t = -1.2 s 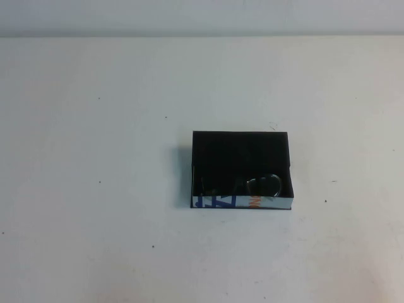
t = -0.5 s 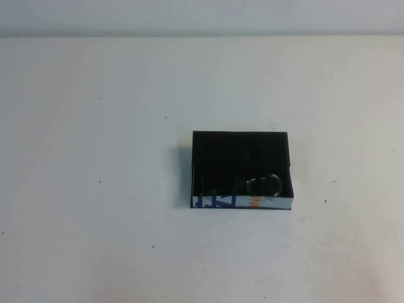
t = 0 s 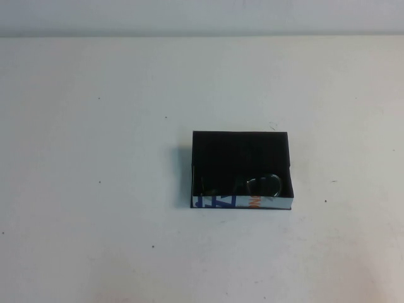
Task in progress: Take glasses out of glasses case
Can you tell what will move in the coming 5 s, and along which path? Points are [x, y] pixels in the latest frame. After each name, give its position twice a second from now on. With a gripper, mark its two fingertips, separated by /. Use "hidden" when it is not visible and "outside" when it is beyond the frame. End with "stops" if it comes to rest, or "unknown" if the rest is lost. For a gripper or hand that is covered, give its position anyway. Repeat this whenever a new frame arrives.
black-framed glasses: [241, 187] [241, 187] [241, 187] [241, 189] [242, 191] [243, 194] [266, 180] [295, 161] [324, 143] [335, 163] [343, 192]
black robot gripper: outside outside outside [336, 164]/[346, 182] [288, 184]/[307, 198] [253, 190]/[267, 199] [264, 172]/[276, 183] [286, 148]/[298, 163] [309, 125]/[319, 143] outside outside

